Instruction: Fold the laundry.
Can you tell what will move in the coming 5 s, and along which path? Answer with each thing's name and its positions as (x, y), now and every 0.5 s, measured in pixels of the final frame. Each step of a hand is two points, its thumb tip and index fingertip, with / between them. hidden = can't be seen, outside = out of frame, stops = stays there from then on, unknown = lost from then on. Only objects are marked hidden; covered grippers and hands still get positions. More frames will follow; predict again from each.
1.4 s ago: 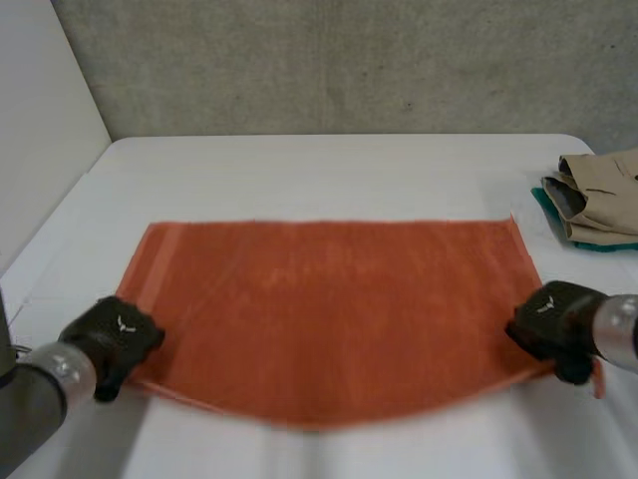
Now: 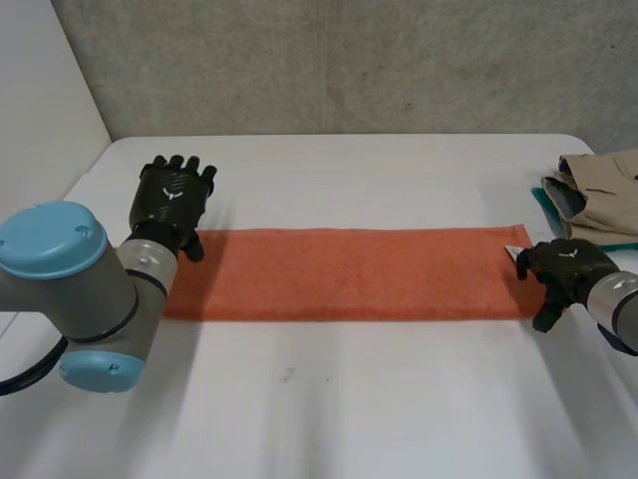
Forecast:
orange towel: (353, 274) (353, 274) (353, 274) (353, 274) (353, 274) (353, 274) (404, 281) (369, 275) (347, 276) (334, 280) (321, 283)
left robot hand: (196, 256)/(211, 170) (195, 258)/(211, 170) (195, 262)/(211, 174) (190, 251)/(206, 160) (190, 247)/(204, 154) (192, 255)/(207, 162) (189, 251)/(203, 155) (147, 230)/(154, 131) (158, 240)/(166, 145) (184, 258)/(197, 171) (210, 276)/(227, 197)
right robot hand: (539, 327)/(521, 276) (567, 328)/(548, 276) (554, 310)/(549, 285) outside (539, 315)/(516, 262) (541, 310)/(530, 282) outside (344, 195)/(313, 165) (366, 231)/(338, 198) (395, 277)/(368, 240) (423, 323)/(399, 281)

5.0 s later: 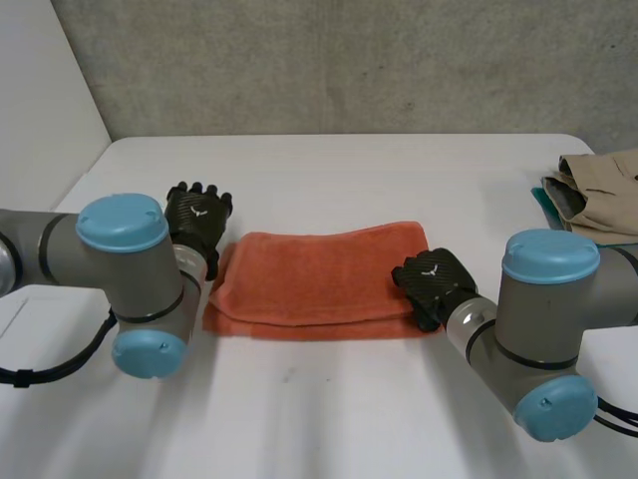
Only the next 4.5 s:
orange towel: (321, 283) (398, 305) (361, 305) (362, 305) (359, 304) (355, 302) (413, 251) (511, 167) (589, 158) (607, 166)
left robot hand: (210, 276)/(227, 197) (221, 269)/(238, 174) (279, 267)/(293, 168) (328, 337)/(347, 248) (333, 307)/(367, 209) (338, 277)/(388, 171) (339, 267)/(395, 159) (337, 269)/(393, 165) (341, 269)/(394, 164) (344, 258)/(399, 147)
right robot hand: (423, 323)/(399, 281) (479, 310)/(452, 267) (370, 340)/(337, 268) (410, 334)/(383, 259) (394, 341)/(366, 269) (378, 347)/(348, 279) (431, 282)/(401, 222) (529, 168)/(502, 118) (612, 177)/(605, 122) outside

